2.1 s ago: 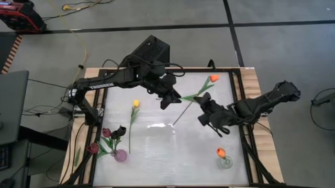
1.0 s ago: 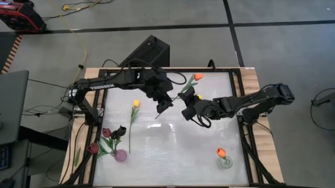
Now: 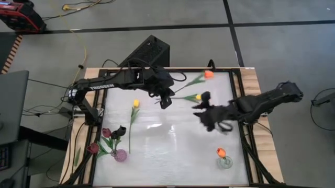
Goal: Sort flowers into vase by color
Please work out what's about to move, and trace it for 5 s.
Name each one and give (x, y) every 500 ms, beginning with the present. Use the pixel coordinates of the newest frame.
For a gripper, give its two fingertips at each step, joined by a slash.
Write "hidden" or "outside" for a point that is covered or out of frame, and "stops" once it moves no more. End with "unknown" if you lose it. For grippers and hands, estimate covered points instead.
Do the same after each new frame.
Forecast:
orange tulip with leaves: (189, 85) (194, 78) (189, 79) (188, 86) (188, 86) (189, 85) (187, 85) (197, 91) (214, 101) (221, 117) (229, 134)
robot's left gripper: (174, 94)/(174, 94) (180, 86)/(180, 86) (175, 92)/(175, 92) (175, 97)/(175, 97) (174, 97)/(174, 97) (174, 94)/(174, 94) (174, 94)/(174, 94) (153, 91)/(154, 96) (141, 85)/(143, 91) (137, 89)/(138, 94) (138, 90)/(139, 95)
robot's right gripper: (193, 111)/(192, 105) (192, 101)/(192, 96) (189, 102)/(188, 96) (178, 98)/(176, 88) (176, 97)/(174, 87) (176, 96)/(175, 89) (175, 92)/(175, 92) (191, 95)/(191, 95) (213, 113)/(213, 112) (218, 129)/(218, 129) (227, 143)/(227, 143)

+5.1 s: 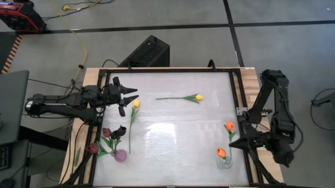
orange tulip with leaves: (230, 137) (247, 146) (246, 153) (244, 157) (243, 156) (238, 151) (235, 147) (232, 149) (230, 153) (228, 156) (228, 157)
robot's left gripper: (138, 90)/(139, 95) (138, 90)/(139, 95) (137, 90)/(139, 95) (137, 90)/(139, 95) (138, 91)/(138, 97) (138, 93)/(138, 98) (138, 95)/(138, 100) (138, 96)/(138, 101) (138, 97)/(138, 102) (144, 98)/(145, 103) (144, 100)/(144, 105)
robot's right gripper: (230, 146)/(230, 146) (239, 151)/(239, 151) (237, 157)/(237, 157) (233, 160)/(233, 158) (234, 164)/(232, 157) (244, 167)/(243, 162) (240, 150)/(240, 147) (241, 146)/(240, 144) (237, 112)/(235, 108) (213, 102)/(214, 99) (182, 100)/(182, 96)

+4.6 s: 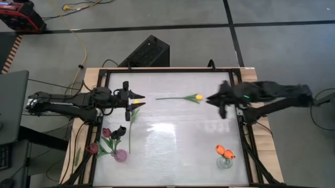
yellow tulip: (183, 98) (183, 98) (183, 98) (185, 101) (194, 104) (215, 108) (229, 123) (239, 131) (230, 112) (200, 88) (180, 90)
robot's left gripper: (145, 98)/(146, 103) (143, 101)/(143, 106) (142, 101)/(143, 106) (142, 101)/(142, 106) (142, 101)/(142, 106) (142, 102)/(142, 106) (141, 100)/(142, 105) (143, 95)/(144, 99) (140, 81)/(141, 84) (150, 77)/(150, 78) (155, 90)/(156, 92)
robot's right gripper: (205, 102)/(206, 99) (182, 99)/(182, 94) (181, 100)/(181, 94) (188, 105)/(188, 104) (193, 101)/(193, 101) (214, 107)/(214, 107) (223, 123)/(223, 123) (243, 144)/(243, 144) (226, 117)/(226, 117) (195, 86)/(195, 86) (180, 91)/(180, 91)

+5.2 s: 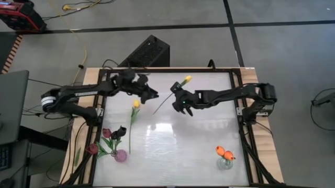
yellow tulip: (174, 92) (172, 93) (170, 93) (170, 92) (174, 89) (179, 87) (179, 87) (178, 88) (179, 88) (179, 94) (209, 106)
robot's left gripper: (158, 93)/(159, 96) (161, 102)/(162, 104) (160, 104)/(161, 105) (160, 105)/(160, 105) (166, 98)/(166, 98) (171, 98)/(171, 99) (171, 99)/(171, 99) (171, 100)/(171, 100) (171, 99)/(171, 99) (170, 99)/(169, 103) (167, 93)/(167, 99)
robot's right gripper: (174, 91)/(174, 91) (170, 89)/(170, 89) (169, 92)/(168, 92) (168, 96)/(166, 93) (180, 108)/(179, 102) (174, 102)/(174, 96) (170, 103)/(169, 97) (171, 99)/(170, 93) (169, 99)/(168, 93) (171, 100)/(171, 99) (206, 117)/(206, 116)

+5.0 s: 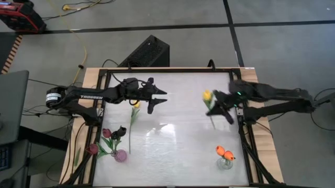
yellow tulip: (209, 106) (227, 121) (238, 133) (244, 153) (247, 158) (241, 165) (239, 161) (240, 163) (241, 166) (233, 156) (232, 151)
orange tulip: (221, 154) (221, 154) (221, 154) (221, 154) (221, 154) (223, 153) (223, 153) (226, 152) stops
robot's left gripper: (167, 93)/(167, 99) (168, 91)/(169, 97) (168, 92)/(169, 98) (168, 90)/(169, 96) stops
robot's right gripper: (206, 117)/(206, 116) (223, 132)/(223, 132) (231, 143)/(231, 143) (233, 157)/(233, 156) (235, 161)/(235, 161) (230, 166)/(230, 165) (231, 165)/(231, 163) (230, 165)/(229, 163) (235, 170)/(231, 164) (246, 170)/(244, 164) (229, 137)/(231, 134)

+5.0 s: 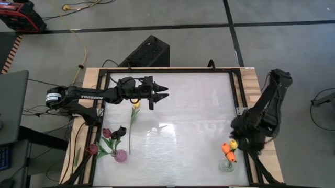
yellow tulip: (133, 122) (133, 122) (133, 122) (135, 119) (137, 116) (142, 112) (156, 103) (170, 95) (178, 90) (178, 92) (178, 93)
robot's left gripper: (169, 89)/(169, 94) (167, 96)/(168, 101) (146, 105)/(149, 109) (132, 117)/(136, 121) (131, 121)/(133, 123) (146, 103)/(146, 103) (177, 93)/(177, 93) (179, 93)/(179, 93) (179, 94)/(179, 94) stops
robot's right gripper: (229, 137)/(231, 134) (211, 115)/(213, 112) (187, 107)/(188, 104) (178, 108)/(179, 105) (178, 108)/(178, 105) (181, 107)/(182, 104) (179, 104)/(179, 100) (177, 103)/(177, 99) (177, 102)/(176, 98) (176, 104)/(176, 99) (176, 105)/(175, 100)

